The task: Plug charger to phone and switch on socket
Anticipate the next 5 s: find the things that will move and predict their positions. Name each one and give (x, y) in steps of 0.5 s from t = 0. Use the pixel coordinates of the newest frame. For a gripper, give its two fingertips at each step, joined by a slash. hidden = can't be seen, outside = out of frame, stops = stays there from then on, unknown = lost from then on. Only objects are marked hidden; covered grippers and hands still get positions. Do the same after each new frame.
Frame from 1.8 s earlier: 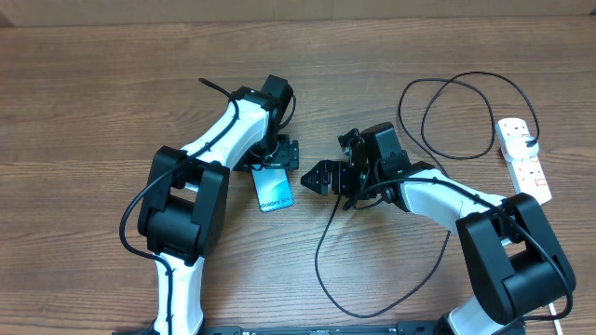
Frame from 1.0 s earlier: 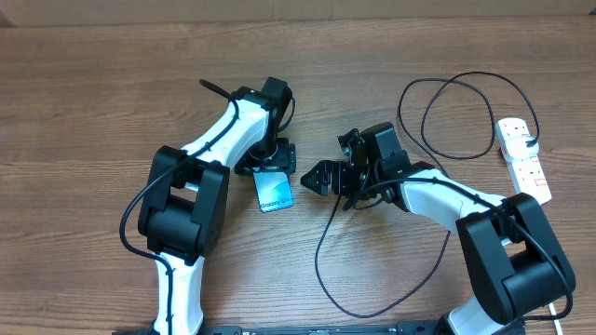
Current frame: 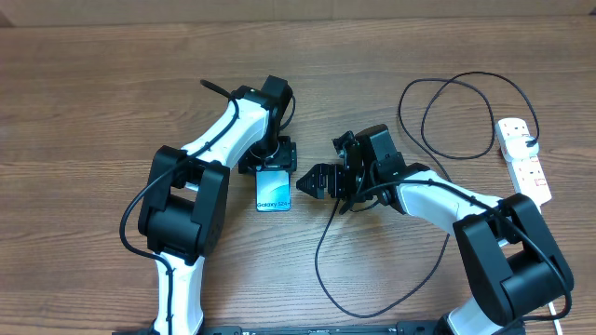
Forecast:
robot's right gripper: (300, 186)/(329, 189) (300, 186)/(329, 189) (300, 186)/(329, 189) (300, 186)/(329, 189) (300, 186)/(329, 189) (296, 189)/(323, 189) (279, 199)/(305, 197) (268, 194)/(290, 196) (273, 192)/(283, 195) (278, 191)/(282, 192) (278, 191)/(278, 191)

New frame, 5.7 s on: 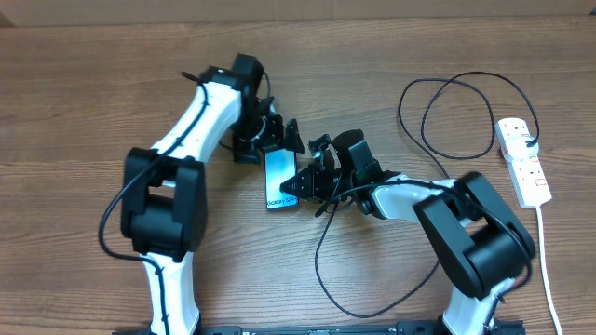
Galaxy smartphone with blue screen: (281, 179) (306, 180) (306, 180) (304, 182) (302, 183) (306, 144) (292, 117) (287, 113) (287, 114) stops
robot's left gripper: (260, 159)/(297, 148) (230, 145)/(266, 128) (216, 146)/(254, 129) (216, 146)/(253, 129) (219, 150)/(256, 133) (265, 138)/(287, 122) (290, 114)/(290, 102) (294, 108)/(294, 106) (293, 108)/(293, 107) (292, 107)/(292, 106) (299, 117)/(300, 112)
robot's right gripper: (285, 188)/(285, 188) (311, 185)/(311, 185) (301, 199)/(301, 199) (298, 201)/(303, 201) (301, 199)/(301, 199) (303, 165)/(303, 165) (294, 135)/(294, 135) (293, 133)/(293, 133) (291, 134)/(291, 134) stops

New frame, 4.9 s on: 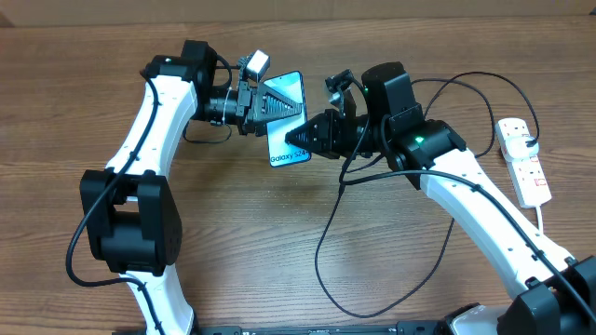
Galaxy smartphone with blue screen: (287, 119) (288, 116) (294, 122) (290, 135) (275, 162) (269, 188) (303, 201) (326, 191) (336, 178) stops
robot's left gripper: (299, 118)/(301, 111) (298, 112)/(298, 110) (305, 117)/(306, 117) (299, 131)/(299, 131) (274, 161)/(274, 161) (275, 186)/(275, 186) (310, 198)/(311, 198) (332, 186)/(332, 186) (343, 173)/(343, 173) stops
robot's right gripper: (290, 140)/(290, 140) (290, 137)/(290, 137) (284, 139)/(298, 144) (290, 150)/(323, 159) (316, 157)/(357, 165) (362, 157)/(407, 167) (413, 150)/(456, 170) (405, 144)/(447, 165) stops

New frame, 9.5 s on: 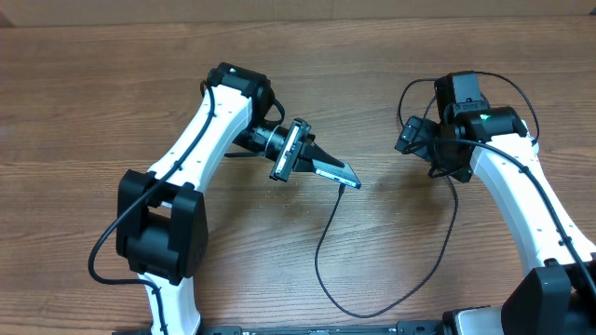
Galaxy smartphone with blue screen: (336, 173) (335, 171) (335, 169) (336, 164) (334, 166) (297, 178) (298, 156) (292, 141) (277, 138) (255, 131) (252, 144)
robot's left gripper: (342, 168)/(342, 168) (341, 166)/(341, 166) (340, 167)/(340, 166) (343, 161)/(343, 161) (342, 164)/(342, 163) (298, 171)/(298, 171) (299, 142)/(299, 142) (293, 136)/(293, 136) (283, 136)/(283, 136) (257, 129)/(257, 129) (251, 153)/(251, 153)
robot's right gripper: (404, 144)/(446, 165) (404, 144)/(446, 165) (404, 144)/(446, 165) (404, 144)/(446, 165) (404, 144)/(446, 165) (404, 144)/(446, 165) (404, 144)/(446, 165) (399, 134)/(440, 155) (368, 154)/(388, 162) (325, 179)/(350, 182) (325, 186)/(349, 189)

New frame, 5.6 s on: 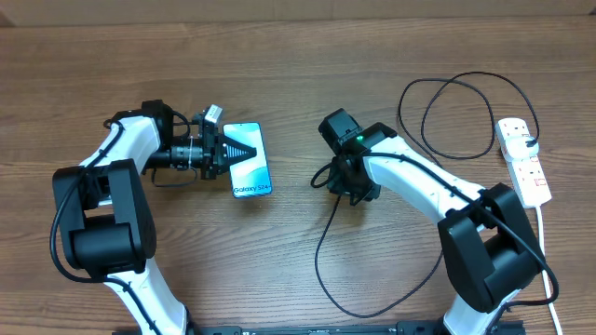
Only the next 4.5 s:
robot's right gripper: (341, 189)/(357, 193) (335, 194)/(350, 199) (340, 194)/(341, 194) (333, 190)/(345, 193) (338, 191)/(340, 191) (337, 188)/(337, 188) (333, 187)/(339, 189) stops

